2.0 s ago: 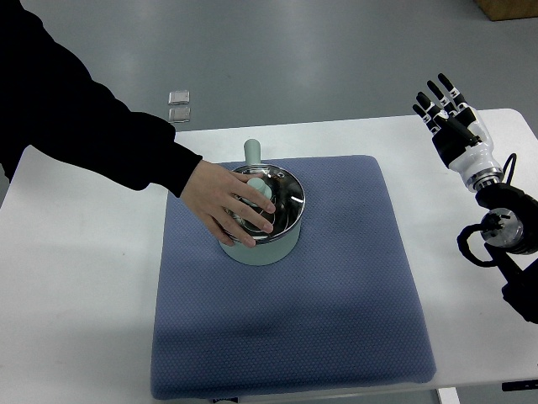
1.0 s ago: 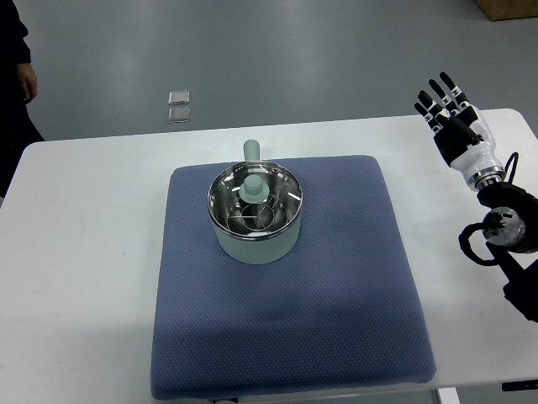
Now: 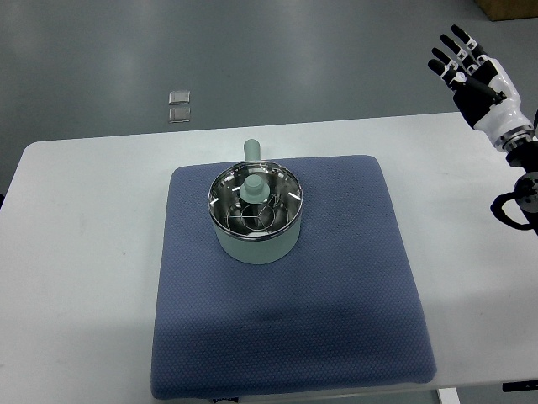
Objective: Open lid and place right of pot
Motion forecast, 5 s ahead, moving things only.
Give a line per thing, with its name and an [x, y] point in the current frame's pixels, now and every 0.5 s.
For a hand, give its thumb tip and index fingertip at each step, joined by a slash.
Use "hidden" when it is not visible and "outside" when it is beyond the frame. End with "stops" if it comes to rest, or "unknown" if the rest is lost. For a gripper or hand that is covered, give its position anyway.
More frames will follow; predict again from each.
right black and white robot hand: [451, 83]/[430, 63] [383, 73]/[348, 38] [296, 120]/[247, 49] [273, 174]/[206, 122] [261, 174]/[194, 133] [260, 179]/[198, 149] [270, 186]/[217, 165] [276, 191]/[233, 178] [267, 189]/[232, 179] [259, 190]/[230, 182] [259, 190]/[232, 183]

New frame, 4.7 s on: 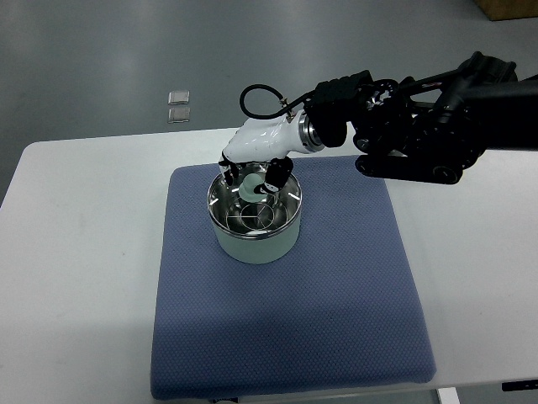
glass lid with green knob: [256, 199] [256, 199] [256, 199] [255, 199] [253, 201] [251, 203] [259, 169] [307, 160] [358, 181] [354, 216] [350, 226]
right black and white robot hand: [256, 190]/[230, 183] [261, 190]/[234, 183] [265, 190]/[238, 183] [264, 192]/[239, 185] [261, 193]/[237, 188] [259, 194]/[235, 190] [269, 158]/[246, 153] [317, 151]/[295, 144] [368, 172]/[348, 165] [366, 207]/[343, 197] [363, 189]/[332, 161]

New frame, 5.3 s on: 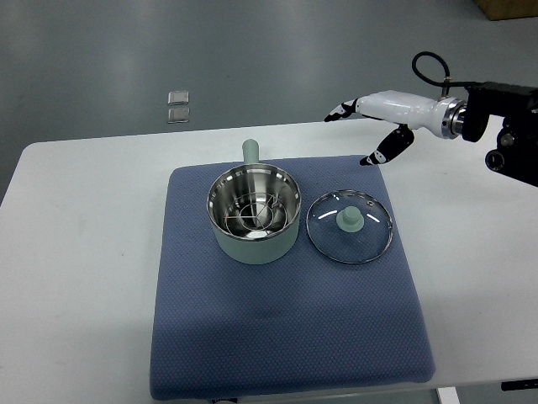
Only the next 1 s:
right black and white robot hand: [362, 162]/[326, 120] [358, 100]/[370, 71] [402, 119]/[385, 103]

